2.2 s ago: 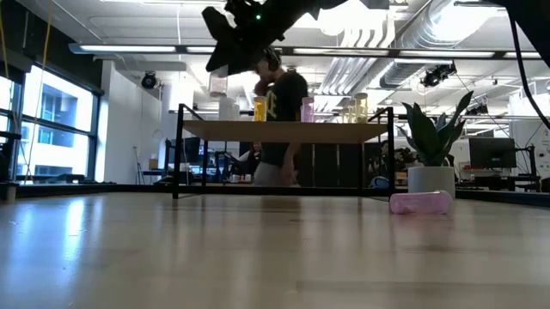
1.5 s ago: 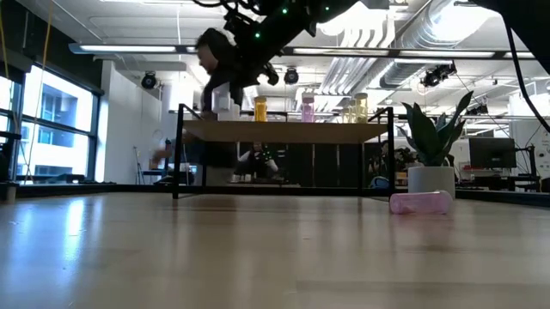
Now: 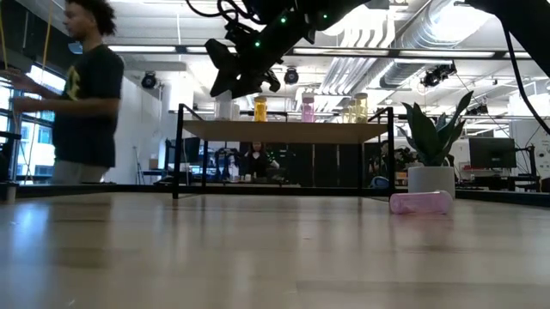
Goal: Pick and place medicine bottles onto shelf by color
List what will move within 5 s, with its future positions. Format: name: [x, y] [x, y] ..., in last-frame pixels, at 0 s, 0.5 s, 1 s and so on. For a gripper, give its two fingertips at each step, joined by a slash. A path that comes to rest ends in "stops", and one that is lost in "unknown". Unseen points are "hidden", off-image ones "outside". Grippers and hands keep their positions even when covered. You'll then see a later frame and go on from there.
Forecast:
robot's left gripper: outside outside outside outside [152, 7]/outside [115, 54]/[128, 40] [92, 88]/[113, 74] [12, 102]/[49, 91] outside outside outside
robot's right gripper: [212, 94]/[224, 98] [212, 91]/[223, 95] [209, 69]/[221, 74] [214, 35]/[225, 43] [232, 22]/[244, 30] [256, 29]/[266, 34] [263, 38]/[272, 41] stops

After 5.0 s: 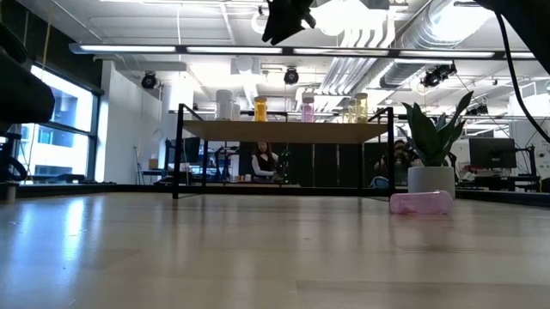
orange medicine bottle: hidden hidden [31, 142] [151, 85] [221, 32] [243, 8] [248, 3] hidden hidden hidden hidden
robot's left gripper: outside outside outside/[2, 188] [175, 97]/[185, 85] [239, 47]/[243, 36] [255, 19]/[256, 8] [261, 10]/[260, 2] outside outside outside [259, 0]/outside
robot's right gripper: [264, 41]/[272, 44] [265, 42]/[272, 44] [271, 32]/[276, 37] [287, 13]/[290, 22] outside outside outside outside outside outside outside

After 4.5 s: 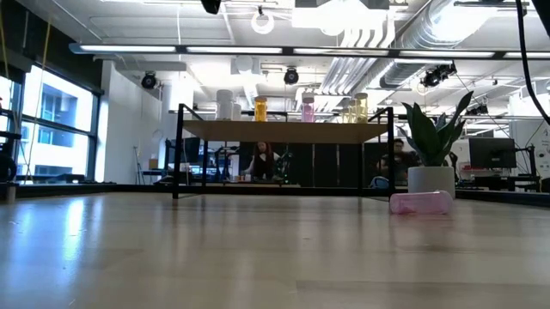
orange medicine bottle: hidden hidden hidden hidden hidden [264, 64] [257, 73] [260, 89] [260, 102] stops
robot's left gripper: outside [259, 0]/outside [257, 7]/outside [255, 10]/outside [219, 13]/[225, 0] [196, 11]/outside [195, 15]/[200, 3] stops
robot's right gripper: outside outside outside outside [288, 20]/[291, 26] [255, 58]/[259, 63] [253, 46]/[258, 51] [251, 77]/[256, 81] [252, 90]/[256, 93] [252, 92]/[256, 95] [251, 96]/[256, 99]

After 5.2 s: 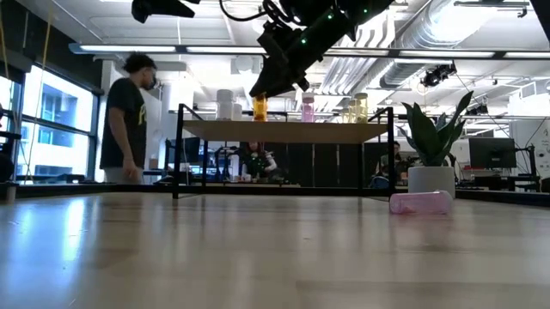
robot's left gripper: [195, 15]/[200, 3] [195, 15]/[200, 3] [195, 15]/[200, 3] [195, 15]/[200, 3] [195, 15]/[200, 3] [196, 12]/[200, 3] [198, 9]/[200, 1] [198, 8]/[200, 0] [202, 11]/outside [207, 11]/outside [207, 3]/outside
robot's right gripper: [252, 96]/[256, 99] [251, 96]/[257, 100] [252, 97]/[259, 100] [251, 91]/[258, 95] [254, 71]/[261, 76] [276, 22]/[283, 34] [314, 46]/[324, 60] [363, 102]/[374, 113] [405, 139]/[406, 146] [406, 145]/[399, 151] [407, 151]/[398, 156]

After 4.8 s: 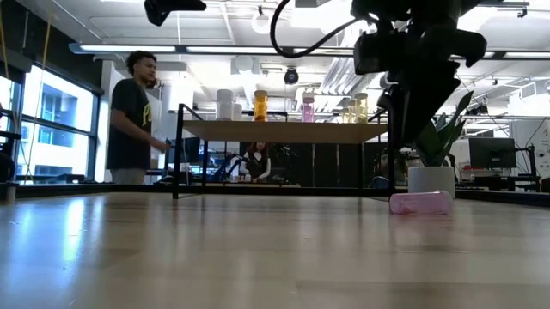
pink medicine bottle: [421, 203] [421, 203] [421, 203] [412, 197] [362, 157] [284, 75] [263, 46] [242, 18] [235, 6] [233, 2] [234, 1]
robot's left gripper: [207, 7]/outside [206, 0]/outside [206, 1]/outside [206, 0]/outside [200, 19]/outside [200, 21]/outside [198, 22]/outside [195, 19]/outside [203, 3]/outside [222, 7]/outside [226, 0]/outside
robot's right gripper: [406, 145]/[397, 150] [420, 184]/[408, 186] [432, 214]/[419, 213] [424, 214]/[418, 214] [368, 172]/[366, 174] [277, 72]/[278, 78] [265, 50]/[264, 54] [242, 31]/[239, 28] outside stops

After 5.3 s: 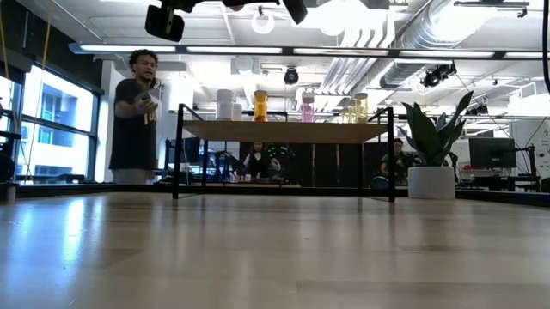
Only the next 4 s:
pink medicine bottle: [234, 1] hidden hidden [234, 2] [235, 1] [235, 6] [235, 18] [234, 19] [236, 8]
robot's left gripper: outside outside outside [234, 2]/outside [237, 0]/outside [237, 9]/outside [235, 26]/[238, 15] [234, 29]/[236, 19] [238, 15]/[240, 6]
robot's right gripper: [224, 1]/outside [223, 1]/outside [230, 6]/outside [231, 6]/outside [235, 5]/outside [241, 4]/outside [248, 3]/outside outside outside

